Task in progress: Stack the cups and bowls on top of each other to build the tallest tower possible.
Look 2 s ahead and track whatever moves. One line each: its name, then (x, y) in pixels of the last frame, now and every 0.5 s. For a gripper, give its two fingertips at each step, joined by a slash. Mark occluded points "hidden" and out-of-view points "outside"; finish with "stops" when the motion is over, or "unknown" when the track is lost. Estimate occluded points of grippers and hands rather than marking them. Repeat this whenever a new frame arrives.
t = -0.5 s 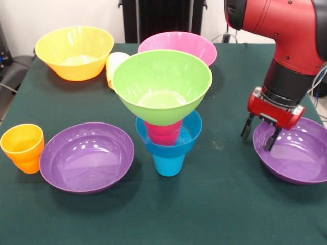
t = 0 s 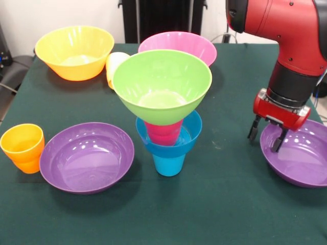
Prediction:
gripper: (265, 155)/(248, 145) (282, 160)/(263, 151) (272, 162)/(254, 153) (271, 155)/(252, 147) (271, 155)/(252, 146)

